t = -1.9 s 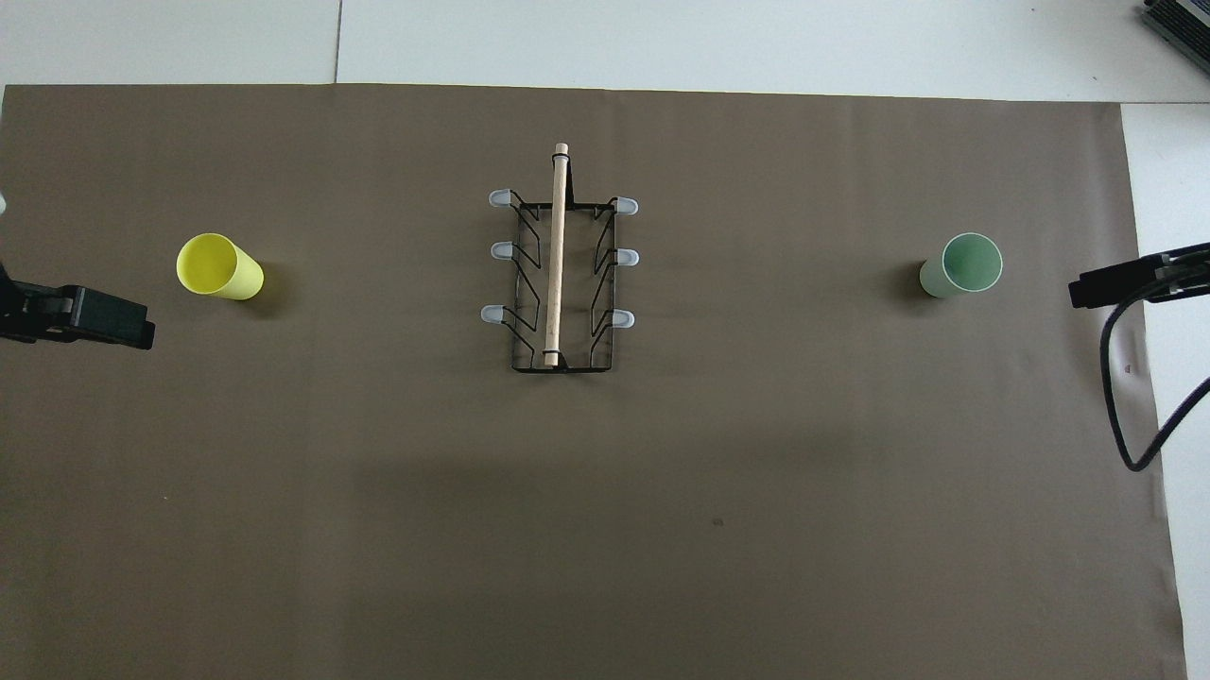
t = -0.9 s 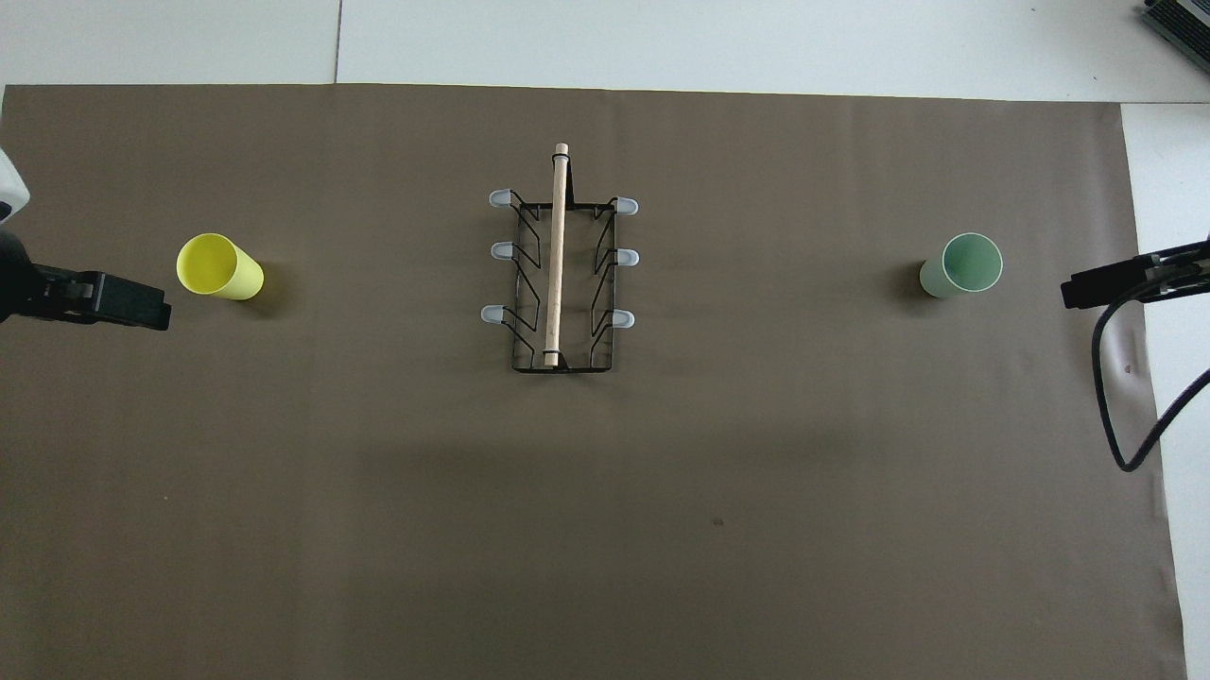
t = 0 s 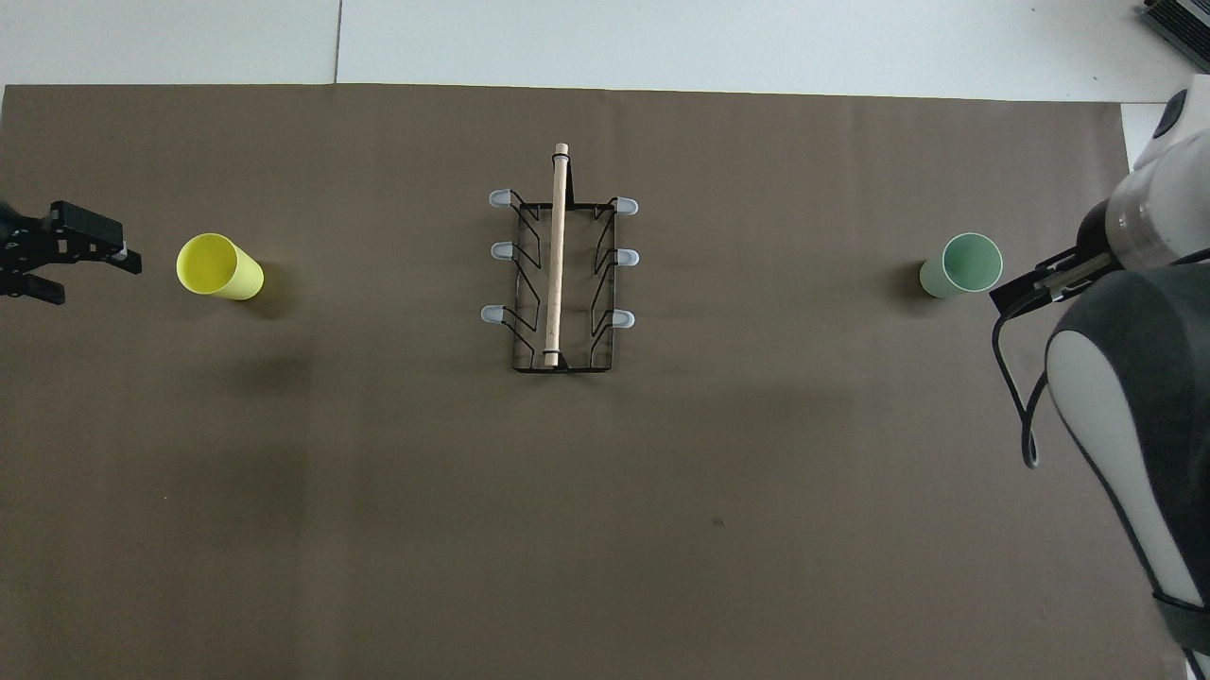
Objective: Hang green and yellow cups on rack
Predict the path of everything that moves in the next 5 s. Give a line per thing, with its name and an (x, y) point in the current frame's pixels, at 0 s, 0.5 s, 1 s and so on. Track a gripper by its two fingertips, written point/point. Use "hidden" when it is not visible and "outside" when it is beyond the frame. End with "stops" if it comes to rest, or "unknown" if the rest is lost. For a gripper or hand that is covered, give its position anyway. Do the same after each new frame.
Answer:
robot's left gripper: (131, 266)/(59, 296) (104, 281)/(73, 347) (121, 233)/(133, 298) (129, 227)/(153, 284) (165, 248)/(188, 308) (180, 252)/(205, 313) (195, 254)/(222, 313) (203, 245)/(233, 303) (213, 238)/(247, 293) (225, 233)/(259, 289) (238, 236)/(262, 276)
robot's right gripper: (1108, 256)/(1013, 298) (1106, 228)/(1064, 317) (1018, 213)/(1012, 302) (923, 205)/(940, 279) (867, 238)/(882, 304) (874, 250)/(892, 313) (880, 249)/(903, 309) (904, 243)/(927, 303) (919, 233)/(943, 292) (937, 226)/(962, 284) (948, 226)/(972, 284)

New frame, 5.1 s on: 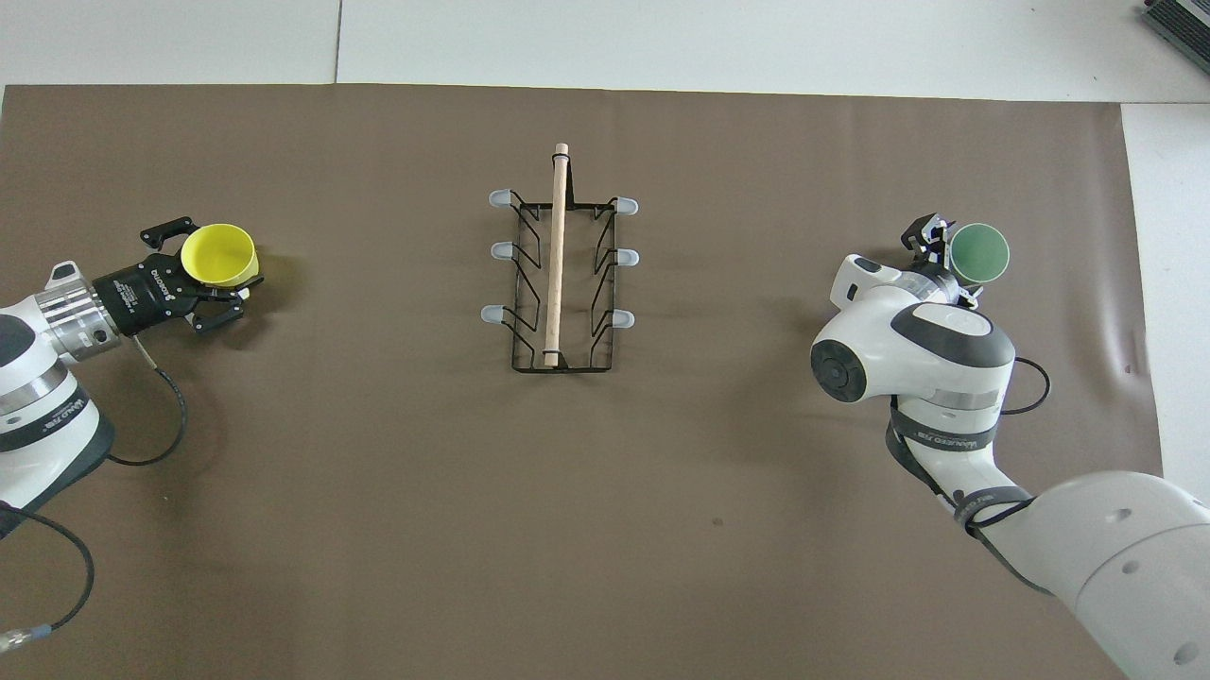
yellow cup: (221, 255) (217, 222) (226, 217) (260, 262) (299, 311) (289, 329) (245, 324) (201, 314) (159, 301) (146, 297) hidden
green cup: (976, 255) (983, 255) (985, 254) (986, 252) (925, 264) (839, 263) (773, 253) (734, 237) (695, 222) (655, 251) (615, 293)
robot's left gripper: (235, 230)/(260, 271) (224, 176)/(248, 225) (251, 188)/(267, 243) (284, 237)/(279, 291) (313, 272)/(294, 327) (299, 294)/(275, 349) (234, 283)/(201, 336) (180, 267)/(141, 320) (140, 258)/(98, 311) (118, 252)/(74, 306) (104, 246)/(58, 300)
robot's right gripper: (949, 225)/(972, 283) (958, 229)/(977, 275) (959, 226)/(976, 268) (962, 225)/(974, 271) (907, 241)/(904, 289) (850, 242)/(829, 290) (780, 239)/(747, 284) (736, 213)/(699, 257) (702, 202)/(670, 248) (648, 244)/(608, 283) (624, 275)/(583, 312)

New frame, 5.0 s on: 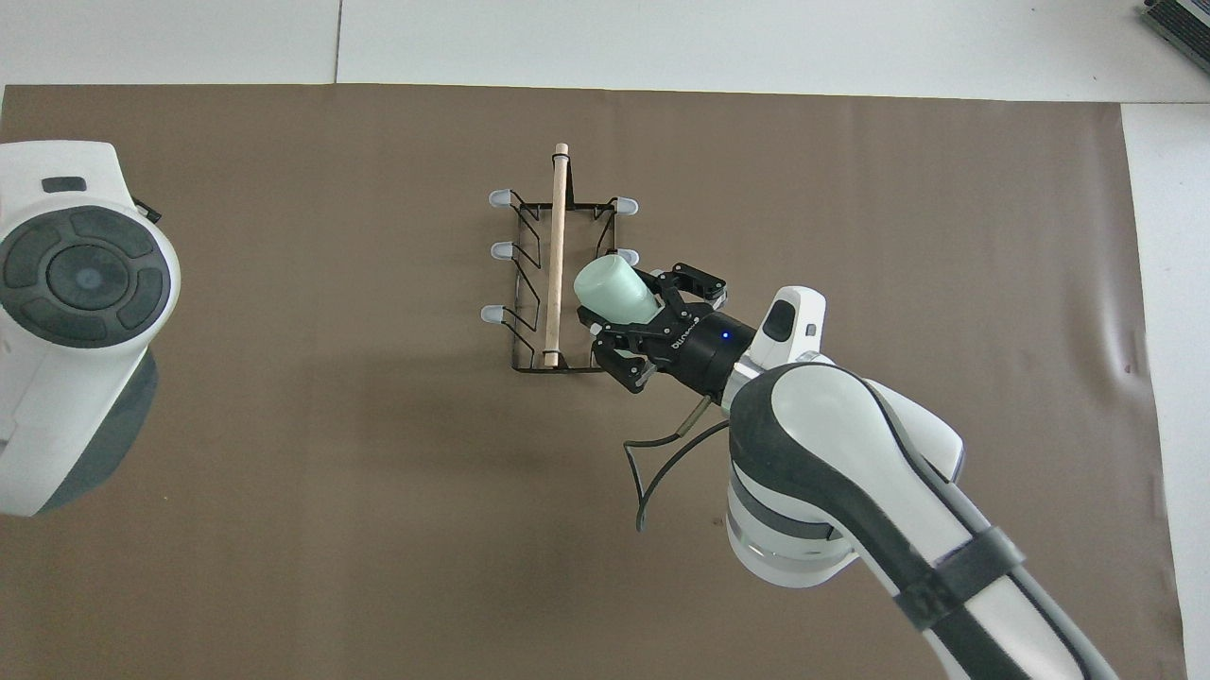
yellow cup: hidden hidden hidden hidden hidden hidden hidden (164, 261) (204, 245) (247, 234) (306, 235)
green cup: (616, 293) (595, 293) (586, 282) (577, 271) (592, 275) (602, 307) (613, 332) (614, 341) (606, 334) stops
robot's left gripper: (104, 246)/(58, 300) (109, 249)/(62, 302) (107, 250)/(60, 303) (106, 249)/(58, 303) (107, 251)/(60, 304) (108, 252)/(62, 305) (109, 250)/(66, 305) (174, 226)/(138, 282) (224, 213)/(188, 269) (258, 206)/(223, 262) (329, 207)/(294, 262)
robot's right gripper: (624, 275)/(584, 312) (605, 273)/(564, 309) (589, 274)/(549, 310) (586, 251)/(544, 287) (600, 257)/(561, 292) (609, 287)/(570, 319) (616, 310)/(578, 342) (618, 317)/(581, 350) (628, 317)/(579, 359) (628, 279)/(571, 325) (697, 208)/(642, 268)

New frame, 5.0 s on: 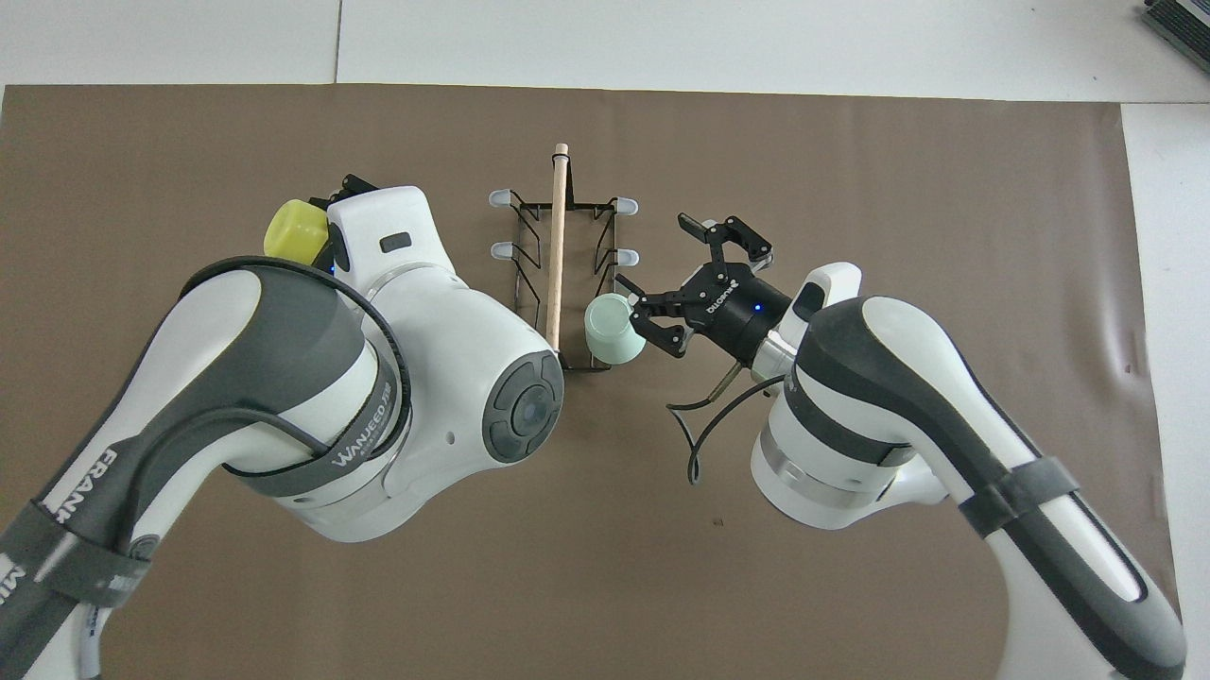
yellow cup: (302, 234) (381, 248) (426, 280) (445, 310) (448, 312) (467, 323) (471, 321) (477, 319) (481, 321) (494, 320) (501, 319)
robot's left gripper: (325, 206)/(290, 261) (381, 215)/(350, 267) (436, 253)/(404, 304) (440, 274)/(409, 324) (443, 276)/(413, 325) (462, 285)/(431, 333) (467, 282)/(436, 330) (476, 282)/(444, 328) (478, 283)/(448, 327) (490, 260)/(447, 330) (446, 220)/(408, 294)
robot's right gripper: (692, 211)/(637, 270) (765, 172)/(727, 247) (824, 203)/(816, 282) (841, 244)/(849, 326) (857, 295)/(842, 374) (869, 309)/(824, 378) (925, 302)/(868, 359) (976, 291)/(898, 328) (1028, 299)/(938, 325) (1038, 305)/(943, 320) (1040, 305)/(946, 319)

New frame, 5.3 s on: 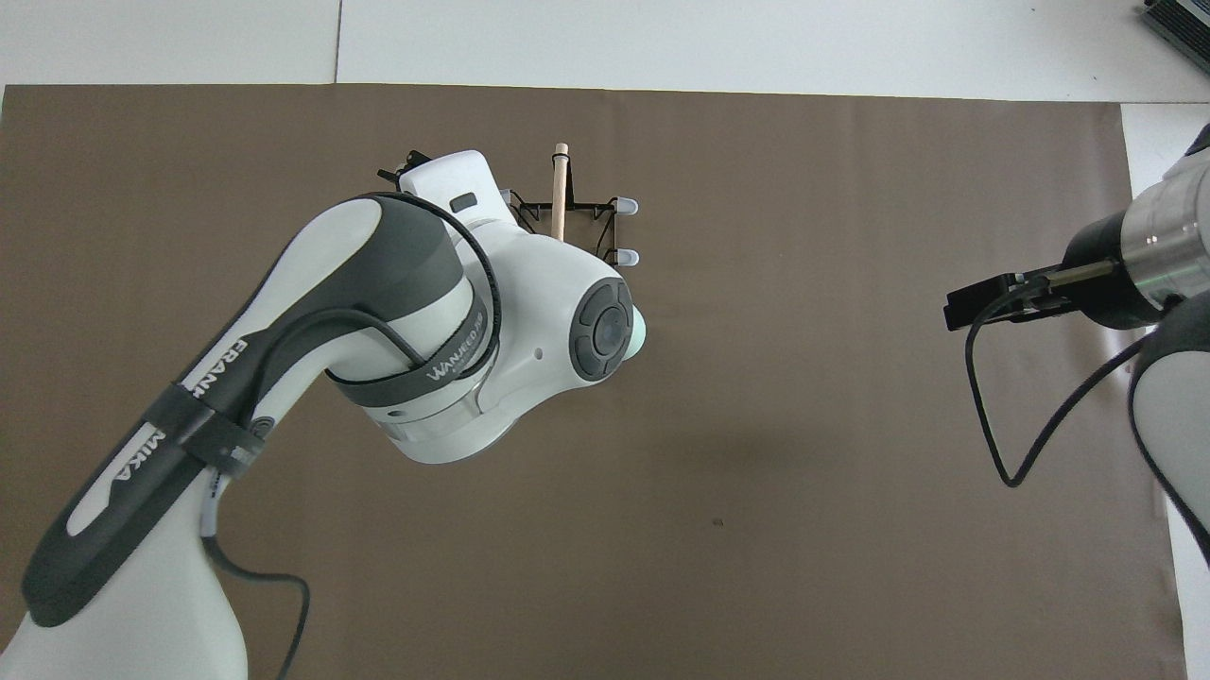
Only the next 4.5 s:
robot's left gripper: (383, 178)/(348, 258) (341, 162)/(299, 235) (325, 173)/(261, 227) (272, 186)/(194, 215) (183, 262)/(84, 271) (111, 311)/outside (133, 341)/(24, 341) stops
robot's right gripper: (1047, 305)/(953, 317) (1057, 304)/(962, 316) (1055, 303)/(960, 315) (1104, 302)/(1003, 311) (1168, 300)/(1066, 301) stops

